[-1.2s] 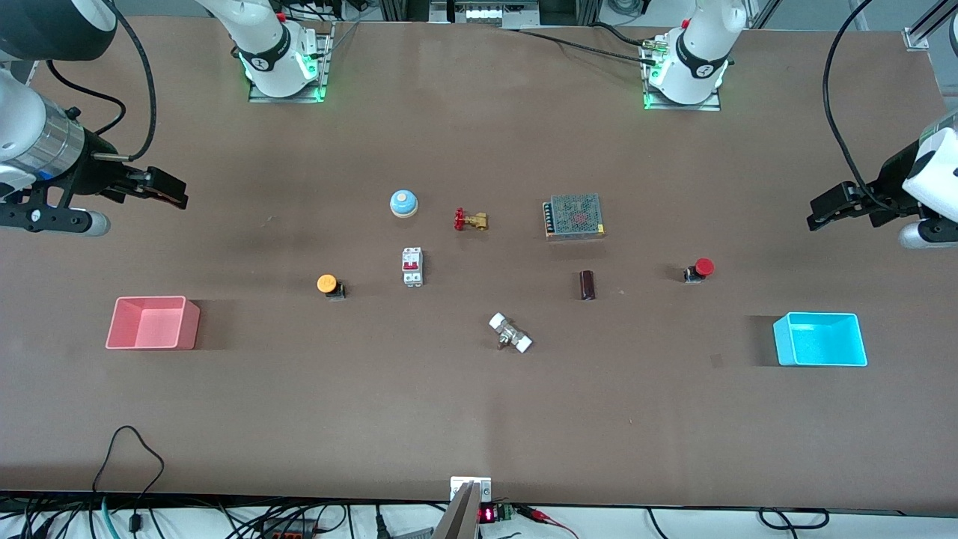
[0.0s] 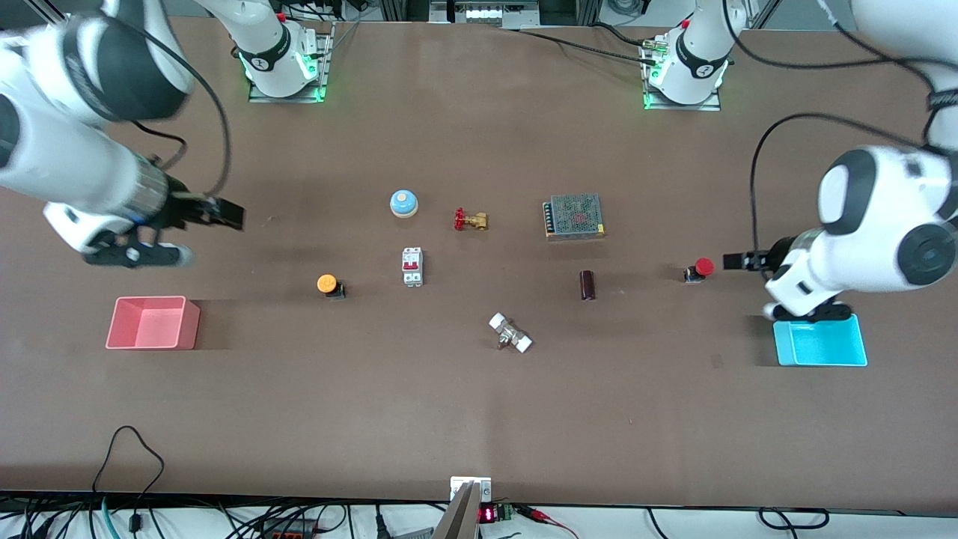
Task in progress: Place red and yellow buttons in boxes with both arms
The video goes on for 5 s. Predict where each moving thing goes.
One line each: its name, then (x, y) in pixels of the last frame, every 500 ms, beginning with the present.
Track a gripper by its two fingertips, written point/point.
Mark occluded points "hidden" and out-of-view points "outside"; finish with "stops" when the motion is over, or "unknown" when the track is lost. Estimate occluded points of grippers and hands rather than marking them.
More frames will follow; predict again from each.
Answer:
yellow push button: (329, 286) (329, 286) (329, 286) (329, 286) (329, 286) (329, 286) (329, 286) (302, 281) (189, 269) (124, 289) (139, 315)
red push button: (699, 269) (699, 269) (699, 269) (699, 269) (699, 269) (708, 275) (756, 297) (818, 324) (832, 337) (832, 340) (827, 344)
robot's left gripper: (727, 262)/(772, 261) (689, 266)/(729, 266) (678, 262)/(716, 261) (674, 269)/(710, 267) (677, 268)/(704, 267) (684, 271)/(700, 270) (751, 292)/(770, 290) (805, 325)/(824, 322) (815, 332)/(833, 329) (813, 338)/(830, 336) (810, 340)/(832, 337)
robot's right gripper: (185, 224)/(237, 225) (266, 257)/(309, 259) (286, 268)/(327, 270) (299, 283)/(338, 284) (306, 289)/(344, 290) (315, 290)/(351, 290) (325, 293)/(346, 293) (323, 297)/(341, 296) (166, 273)/(189, 268) (126, 304)/(147, 298) (138, 328)/(158, 322)

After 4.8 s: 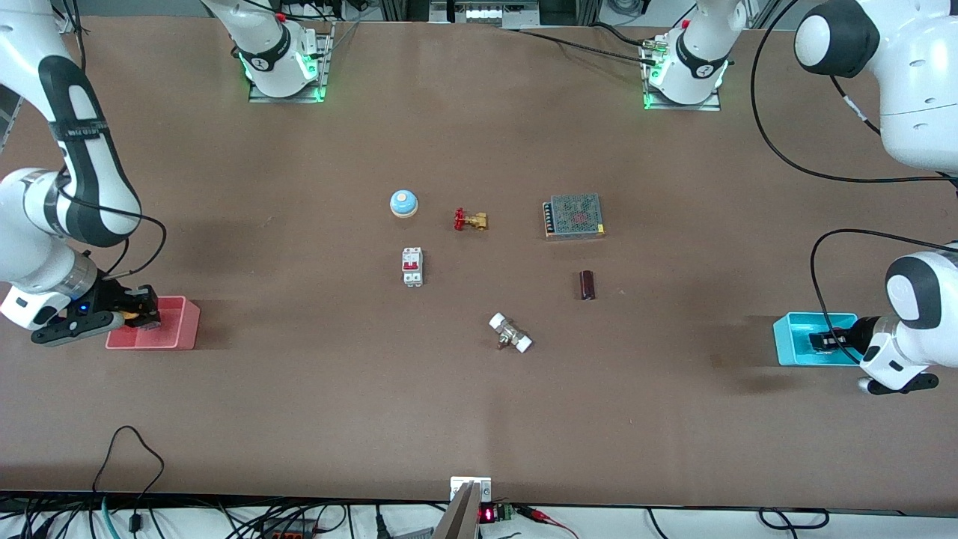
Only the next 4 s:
robot's left gripper: (811, 339)/(829, 337) (803, 346)/(840, 340) (826, 343)/(867, 338) (831, 314)/(881, 312) (810, 276)/(865, 276) (810, 250)/(863, 250) (813, 241)/(867, 239) (821, 231)/(875, 225) (836, 228)/(893, 223)
robot's right gripper: (135, 323)/(155, 317) (143, 327)/(163, 322) (150, 325)/(168, 320) (147, 325)/(174, 318) (125, 326)/(167, 315) (90, 270)/(143, 259) (77, 196)/(138, 187) (79, 188)/(139, 180) (82, 189)/(142, 180)

